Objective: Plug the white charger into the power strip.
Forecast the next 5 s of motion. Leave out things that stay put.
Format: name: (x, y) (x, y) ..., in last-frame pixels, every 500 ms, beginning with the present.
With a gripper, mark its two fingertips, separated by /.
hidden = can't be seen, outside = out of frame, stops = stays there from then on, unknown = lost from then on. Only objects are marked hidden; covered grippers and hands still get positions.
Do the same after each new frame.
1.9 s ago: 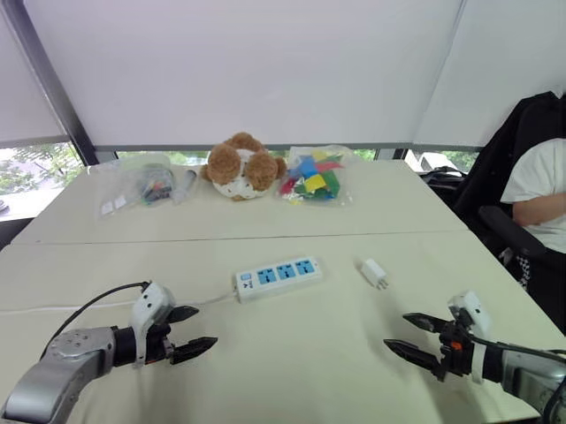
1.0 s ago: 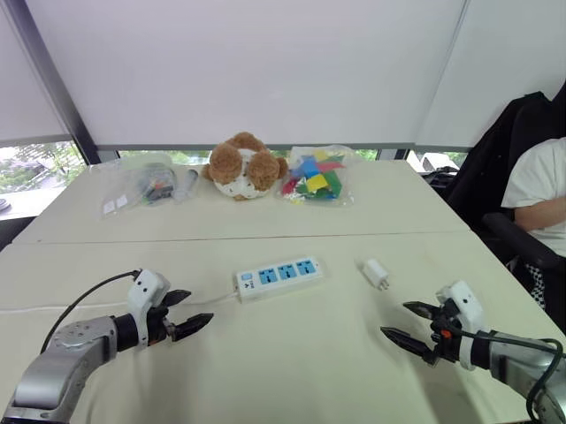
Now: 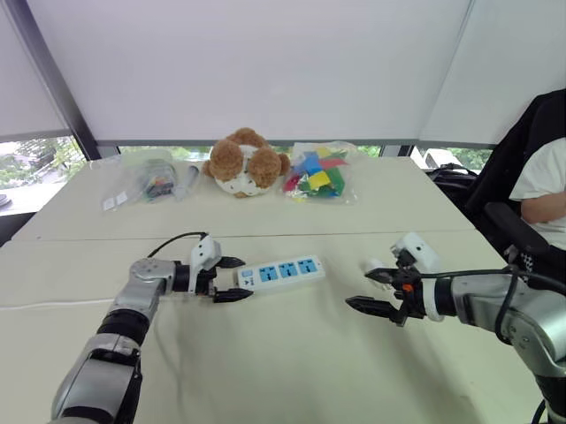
white charger: (375, 273) (375, 273) (379, 275) (384, 276) (387, 274) (405, 282) (411, 301) (413, 306) (415, 307) (417, 309) (402, 293)
white power strip with blue sockets: (279, 278) (281, 276) (286, 282) (290, 288) (290, 288) (292, 289) (292, 289) (292, 289) (293, 290) stops
left gripper: (254, 292)/(246, 263) (265, 292)/(252, 266) (268, 300)/(256, 272) (271, 308)/(260, 278) (273, 308)/(261, 278) (273, 308)/(262, 277) (271, 308)/(262, 276) (271, 309)/(262, 277) stops
right gripper: (345, 300)/(363, 275) (350, 301)/(371, 276) (360, 286)/(373, 269) (369, 271)/(375, 261) (376, 273)/(383, 263) (394, 286)/(399, 272) (406, 309)/(405, 290) (405, 324)/(399, 291) (400, 325)/(395, 292) (395, 318)/(393, 299) (379, 297)/(379, 283)

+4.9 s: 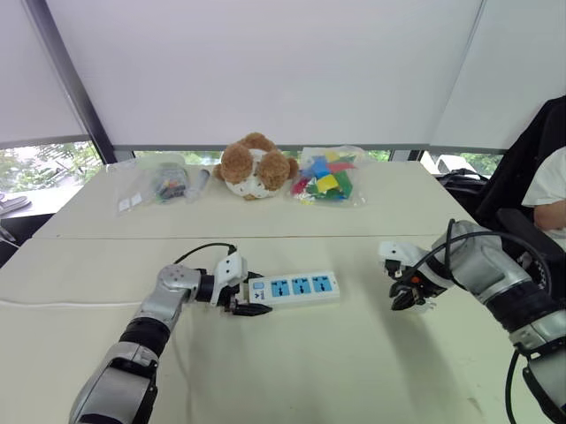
white charger: (416, 303) (366, 267) (329, 255) (319, 286) (320, 290) (322, 295) (322, 298) (324, 298) (326, 298) (329, 301) (330, 303)
white power strip with blue sockets: (294, 290) (299, 301) (301, 309) (293, 310) (291, 312) (290, 314) (289, 315) (289, 316) (292, 316) (295, 316) (296, 316)
left gripper: (273, 309)/(264, 277) (276, 317)/(270, 284) (275, 322)/(271, 288) (267, 323)/(265, 289) (264, 324)/(263, 291) (264, 327)/(262, 292) (262, 329)/(261, 294) (263, 330)/(262, 295) (266, 330)/(265, 295) (270, 330)/(269, 295) (272, 331)/(271, 295)
right gripper: (391, 309)/(390, 295) (348, 263)/(350, 252) (316, 244)/(320, 234) (306, 275)/(311, 265) (307, 281)/(312, 270) (310, 288)/(314, 276) (314, 304)/(322, 279) (315, 311)/(324, 278) (315, 301)/(320, 280) (317, 299)/(319, 285) (317, 303)/(319, 288)

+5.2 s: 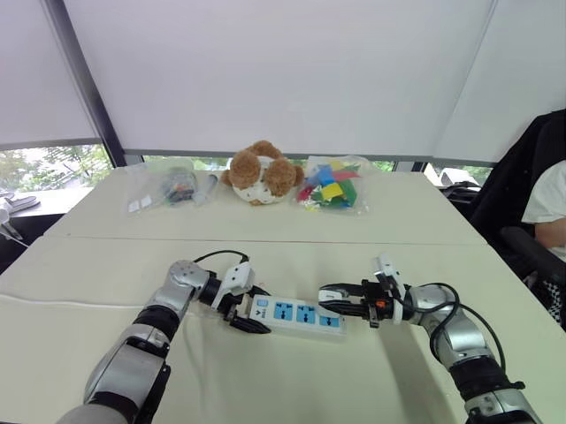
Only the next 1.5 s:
white charger: (330, 303) (332, 300) (326, 292) (314, 284)
white power strip with blue sockets: (296, 316) (298, 313) (294, 307) (284, 302)
left gripper: (272, 331)/(271, 295) (274, 329)/(272, 293) (260, 325)/(257, 290) (232, 323)/(229, 288)
right gripper: (317, 303)/(319, 288) (327, 298)/(332, 272) (358, 309)/(367, 271) (394, 336)/(402, 299)

